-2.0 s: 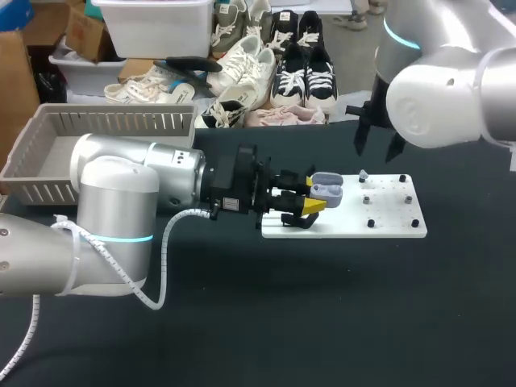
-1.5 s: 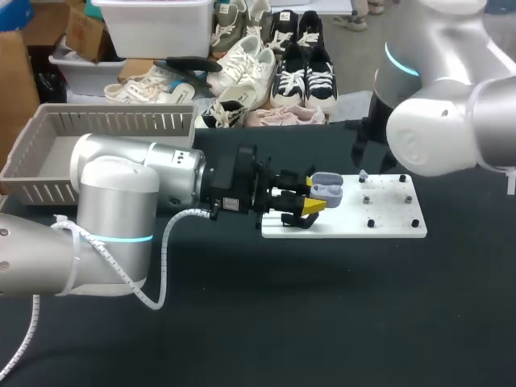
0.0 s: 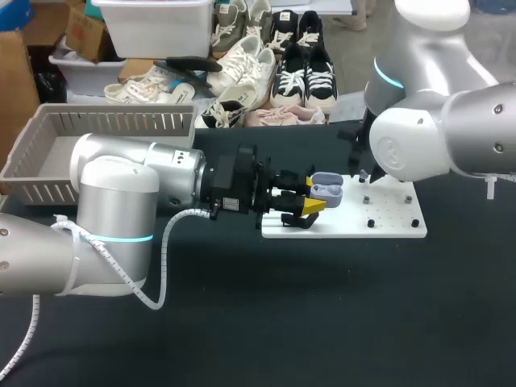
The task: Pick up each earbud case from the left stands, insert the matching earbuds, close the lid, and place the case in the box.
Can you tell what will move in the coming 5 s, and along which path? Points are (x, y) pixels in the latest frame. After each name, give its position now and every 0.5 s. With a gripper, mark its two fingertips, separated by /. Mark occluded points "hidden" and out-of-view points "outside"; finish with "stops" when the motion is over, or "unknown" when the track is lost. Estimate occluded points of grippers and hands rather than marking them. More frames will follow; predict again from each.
lavender earbud: (363, 175) (363, 175) (362, 174) (366, 171) (375, 166) (385, 162) (384, 159) (363, 163) (340, 166) (336, 166) (331, 168)
robot's right gripper: (356, 175)/(371, 179) (356, 176)/(372, 180) (359, 178)/(365, 180) (359, 177)/(365, 179) (364, 172)/(371, 174) (383, 167)/(390, 169) (385, 160)/(393, 162) (363, 164)/(372, 164) (335, 168)/(344, 168) (334, 168)/(343, 168) (326, 168)/(334, 166)

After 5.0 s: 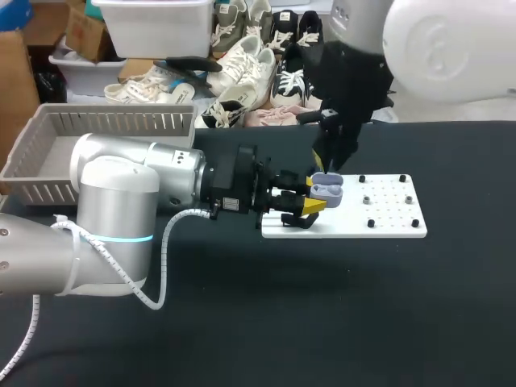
lavender earbud: (331, 168) (325, 171) (325, 174) (324, 179) (323, 182) (323, 185) (323, 187) stops
robot's right gripper: (326, 168)/(334, 166) (320, 172)/(327, 169) (320, 174)/(327, 172) (318, 177)/(325, 174) (317, 183)/(324, 180) (316, 185)/(323, 182) (318, 187)/(325, 184) (319, 187)/(326, 185) (319, 190)/(326, 188) (317, 192)/(326, 189) (309, 192)/(330, 185)

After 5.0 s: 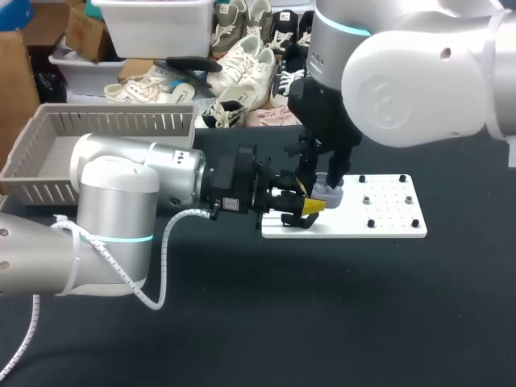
lavender earbud case: (327, 190) (327, 190) (327, 190) (327, 190) (324, 189) (318, 185) (275, 166) (206, 141) (172, 137) (162, 146) (156, 151)
robot's left gripper: (324, 192)/(324, 203) (324, 191)/(324, 203) (324, 191)/(324, 203) (324, 191)/(324, 203) (324, 191)/(324, 203) (324, 191)/(324, 203) (276, 165)/(277, 176) (197, 135)/(201, 145) (148, 117)/(155, 126) (136, 119)/(144, 125) (141, 125)/(160, 140)
robot's right gripper: (309, 192)/(330, 185) (311, 176)/(342, 165) (330, 158)/(380, 146) (327, 163)/(375, 155) (329, 172)/(377, 168) (337, 164)/(387, 157) (342, 163)/(393, 154) stops

